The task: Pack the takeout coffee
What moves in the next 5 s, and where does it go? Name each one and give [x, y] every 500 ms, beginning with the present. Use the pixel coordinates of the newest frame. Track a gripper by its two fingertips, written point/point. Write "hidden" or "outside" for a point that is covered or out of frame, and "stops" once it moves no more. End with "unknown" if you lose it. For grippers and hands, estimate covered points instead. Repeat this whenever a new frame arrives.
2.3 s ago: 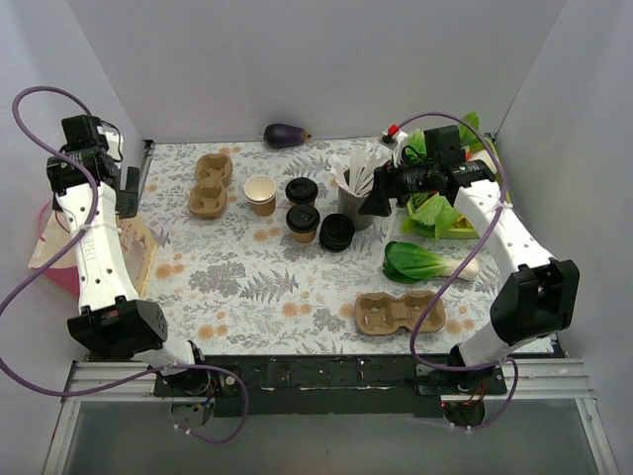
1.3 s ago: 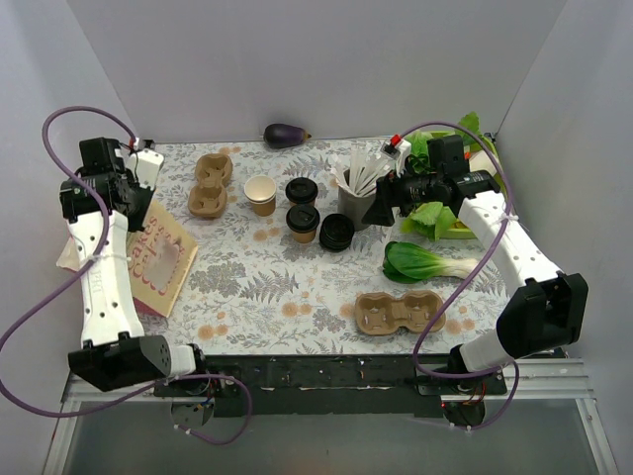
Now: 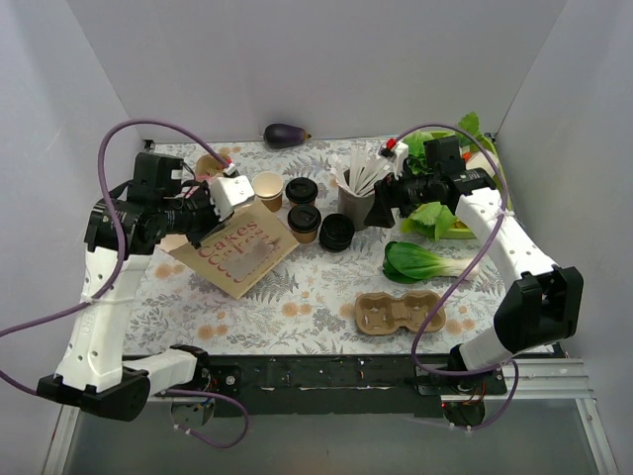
paper bag with pink handles: [229, 243] [259, 247] [274, 245] [274, 244] [274, 244] [274, 244] [278, 245] [288, 247] stops
coffee cup with black lid: [304, 223] [313, 219] [318, 218] [318, 218] [318, 218] [318, 218] [318, 218] hidden hidden hidden hidden
robot's left gripper: [225, 224]/[226, 226] [266, 248]/[266, 250] [266, 233]/[273, 266] [222, 122]/[254, 159] [223, 183]/[246, 206] [247, 199]/[252, 207] [253, 205]/[253, 206] [262, 213]/[263, 215] [262, 216]/[263, 218] stops
robot's right gripper: [364, 221]/[379, 206] [365, 221]/[381, 206] [364, 219]/[380, 204] [364, 218]/[380, 203] [362, 219]/[378, 203] [365, 223]/[379, 205] [398, 290]/[401, 260] [411, 314]/[407, 283] [405, 316]/[400, 293] [404, 323]/[400, 302] [402, 319]/[400, 302]

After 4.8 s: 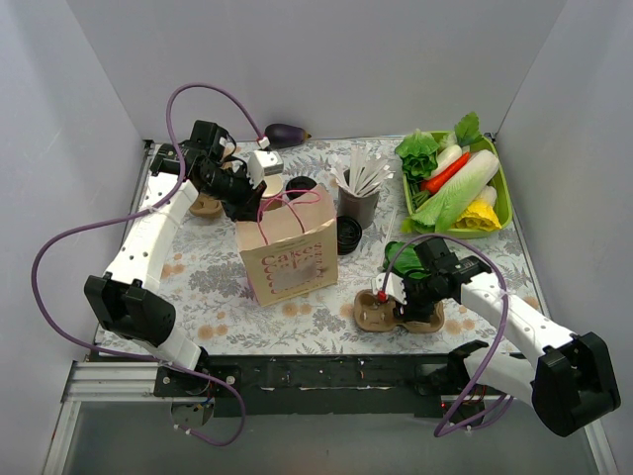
paper bag with pink handles: [289, 246] [288, 246] [288, 246] [288, 246] [288, 246] [292, 251] [299, 258] [306, 266] stops
cardboard cup carrier: [399, 312] [396, 308] [396, 307] [396, 306] [397, 303] [379, 284] [346, 252] [313, 220] [290, 209] [286, 192] [277, 197]
robot's left gripper: [262, 219]/[262, 220] [262, 220]/[262, 222] [262, 221]/[262, 223] [261, 222]/[262, 223] [261, 222]/[262, 223] [265, 223]/[266, 224] [278, 230]/[279, 233] [257, 185]/[279, 203] [184, 147]/[218, 145] [186, 151]/[220, 149] [187, 151]/[221, 150]
robot's right gripper: [403, 320]/[400, 301] [399, 319]/[399, 299] [396, 313]/[399, 297] [396, 313]/[400, 296] [396, 309]/[399, 298] [389, 265]/[390, 251] [348, 189]/[349, 174] [312, 209]/[309, 196] [296, 215]/[293, 204] [293, 199]/[291, 187] [284, 196]/[282, 185]

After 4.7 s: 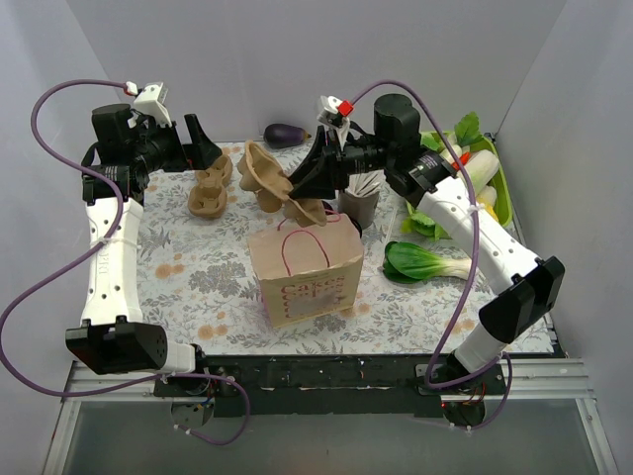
paper bag with pink handles: [307, 269] [307, 269] [312, 272] [316, 274] [317, 274] [318, 272] [321, 276] [320, 278] [328, 279] [339, 282] [342, 284]
cardboard cup carrier: [281, 185] [274, 208] [286, 221] [298, 234] [301, 234] [303, 229] [308, 226] [312, 240] [320, 255] [330, 270] [334, 279]
robot's left gripper: [187, 151]/[221, 150] [186, 150]/[220, 149] [190, 144]/[223, 142] [191, 143]/[223, 141] [194, 146]/[225, 145] [196, 147]/[227, 146] [197, 148]/[228, 147] [198, 150]/[229, 148] [199, 152]/[229, 150] [201, 155]/[231, 153] [204, 157]/[232, 155]
robot's right gripper: [288, 192]/[287, 180] [281, 215]/[278, 203] [298, 234]/[295, 220] [304, 240]/[301, 224] [310, 245]/[307, 230] [308, 237]/[309, 223] [312, 233]/[315, 220] [317, 241]/[318, 228] [329, 257]/[325, 244] [343, 274]/[338, 261] [347, 283]/[343, 271]

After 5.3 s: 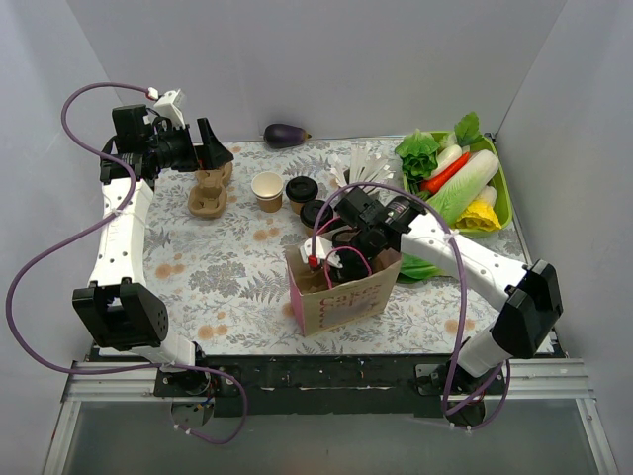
paper bag with pink handles: [342, 284] [341, 284] [340, 284] [345, 281] [343, 283] [343, 290] [347, 296] [345, 295] [325, 281] [265, 268] [265, 295]
cardboard cup carrier: [336, 284] [337, 289] [336, 297] hidden hidden [344, 302] [348, 304] [346, 302] hidden [263, 273] [270, 304]
robot's left gripper: [204, 157]/[233, 155] [205, 158]/[233, 156] [205, 158]/[233, 156] [207, 158]/[234, 156] [210, 158]/[236, 156] [261, 168]/[278, 177] [310, 208]/[323, 227] [314, 237]/[324, 258] [304, 244]/[305, 246] [247, 229]/[248, 231] [249, 261]/[250, 263]
robot's right gripper: [343, 288]/[339, 276] [344, 296]/[340, 285] [343, 297]/[338, 286] [350, 307]/[344, 296] [350, 307]/[339, 282] [344, 287]/[332, 252] [354, 264]/[350, 223] [349, 258]/[351, 217] [354, 201]/[374, 160] [367, 196]/[392, 165] [363, 222]/[382, 191]

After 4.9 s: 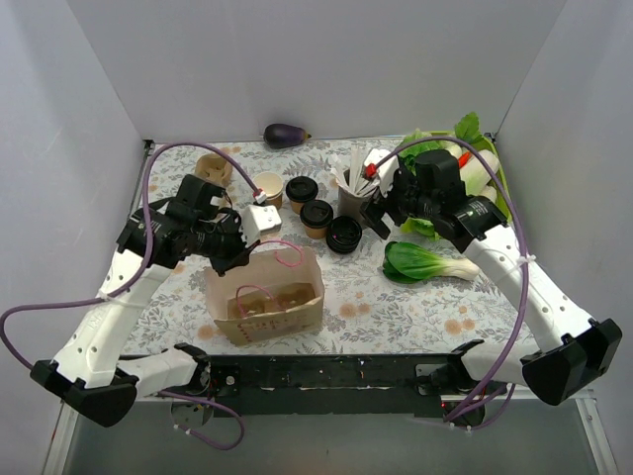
paper bag with pink handles: [265, 296] [265, 290] [264, 283] [264, 310] stops
cardboard cup carrier: [271, 304] [267, 298] [264, 286] [270, 320] stops
robot's left gripper: [248, 260]/[249, 262] [240, 253]/[241, 256] [234, 265]/[235, 267] [237, 261]/[250, 284] [221, 226]/[248, 262] [220, 228]/[247, 262] [223, 229]/[249, 263] [225, 233]/[250, 267] [225, 235]/[250, 269] [226, 237]/[251, 270] [226, 241]/[251, 273]
robot's right gripper: [363, 219]/[382, 188] [345, 217]/[354, 195] [339, 226]/[347, 204] [333, 234]/[340, 210] [302, 209]/[309, 183] [310, 219]/[316, 192] [313, 221]/[320, 194] [313, 218]/[321, 193] [316, 222]/[323, 197] [315, 224]/[323, 200] [313, 221]/[320, 201]

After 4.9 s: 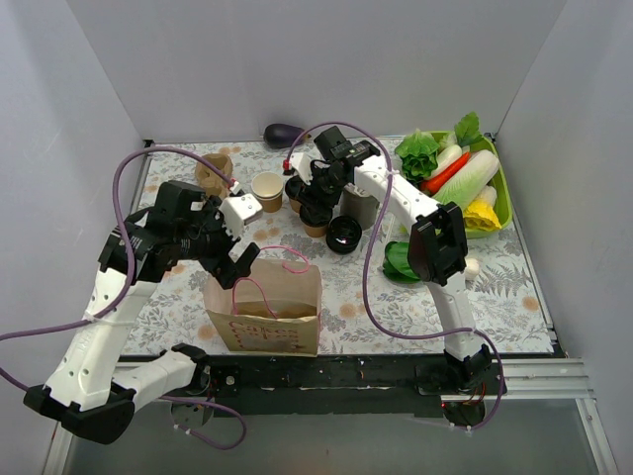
paper bag with pink handles: [264, 308] [264, 308] [264, 308] [263, 300] [266, 262] [257, 276] [253, 276] [246, 274] [252, 277] [250, 268] [249, 269]
cardboard cup carrier: [271, 322] [271, 322] [271, 322] hidden [263, 276] [255, 284] [254, 286] [252, 285] [256, 288] hidden hidden
coffee cup with black lid: [315, 218] [314, 224] [319, 201] [327, 189] [316, 199] [284, 232] [274, 253] [280, 265] [296, 266] [269, 254] [266, 257]
robot's left gripper: [226, 240]/[251, 272] [227, 234]/[253, 266] [230, 231]/[254, 265] [257, 255]/[259, 260] [240, 223]/[241, 225] [241, 244]/[242, 246] [242, 242]/[243, 244] [238, 229]/[255, 250] [224, 192]/[252, 219] [194, 197]/[226, 216] [189, 210]/[220, 228]
robot's right gripper: [313, 221]/[320, 201] [312, 226]/[318, 206] [318, 208]/[324, 183] [341, 198]/[348, 164] [330, 210]/[331, 174] [296, 244]/[288, 206] [292, 266]/[279, 229] [294, 278]/[280, 246] [313, 280]/[299, 248] [278, 264]/[270, 229] [278, 269]/[269, 234]

